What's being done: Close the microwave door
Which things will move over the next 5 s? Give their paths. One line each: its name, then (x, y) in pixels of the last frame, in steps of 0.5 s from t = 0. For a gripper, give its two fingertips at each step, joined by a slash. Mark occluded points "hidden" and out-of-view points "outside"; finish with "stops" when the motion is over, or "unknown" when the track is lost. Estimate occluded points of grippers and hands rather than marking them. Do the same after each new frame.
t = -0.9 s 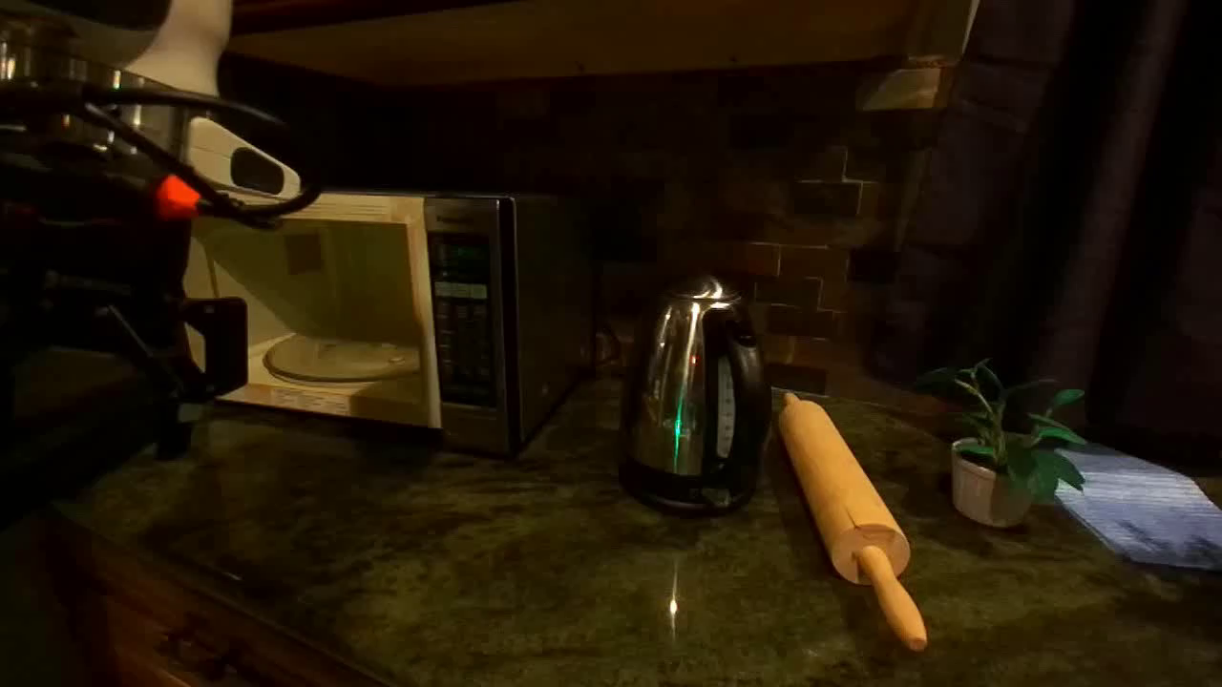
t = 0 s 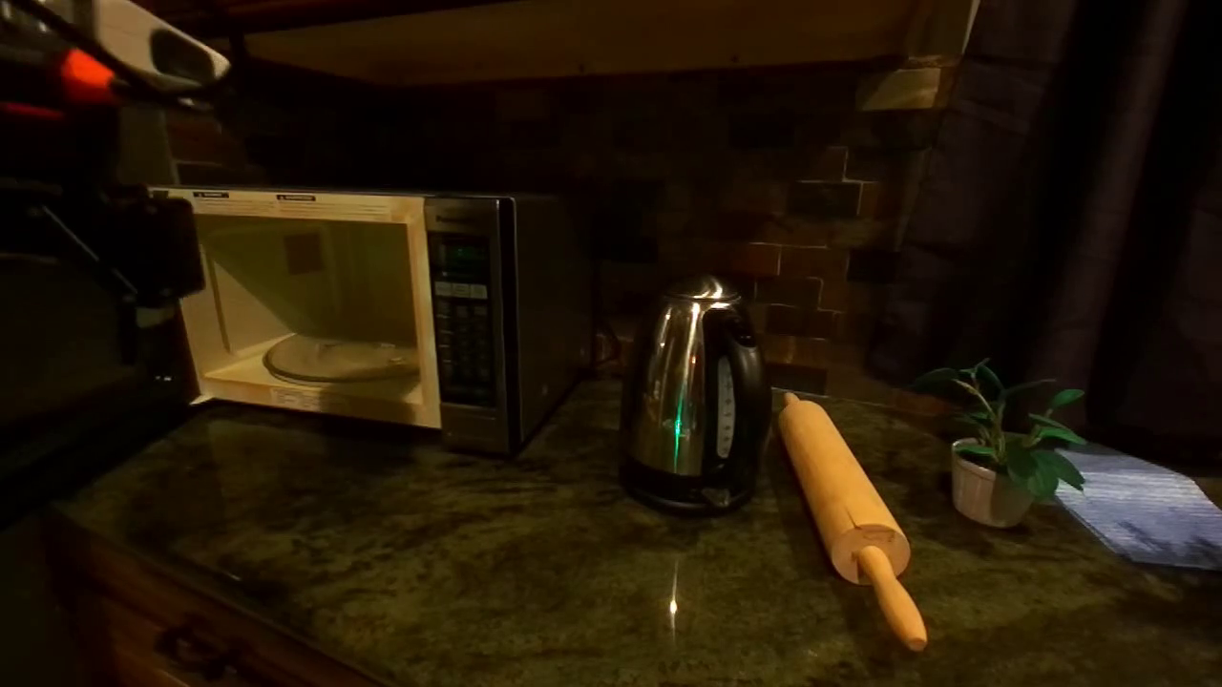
black microwave door: (61, 343) (61, 343) (61, 343) (61, 343) (61, 343) (61, 343) (61, 343) (61, 343) (63, 347) (77, 372) (149, 365)
black robot gripper: (136, 366)/(15, 382) outside outside outside outside outside outside outside outside outside (178, 118)/(52, 181)

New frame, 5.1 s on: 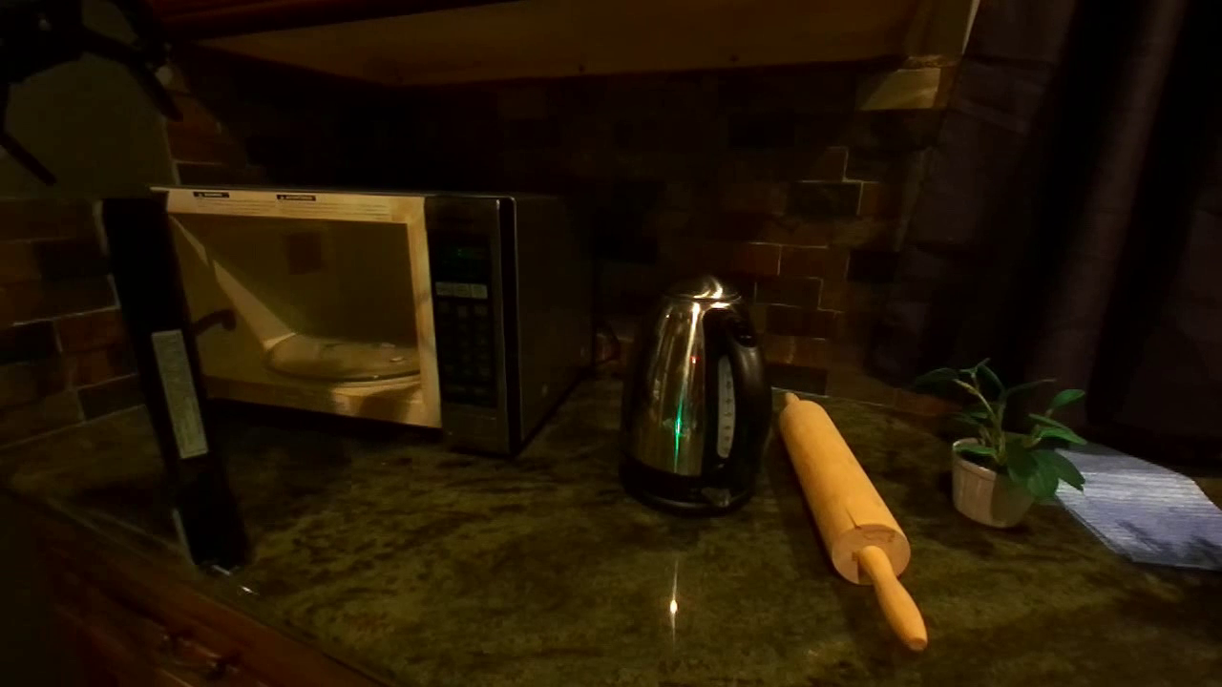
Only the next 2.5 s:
black microwave door: (168, 363) (232, 340) (265, 323) (285, 315) stops
black robot gripper: (178, 118)/(52, 181) (143, 133)/(11, 173) (172, 186)/(70, 195) (267, 230)/(183, 212) (313, 273)/(237, 244) (307, 280)/(271, 244)

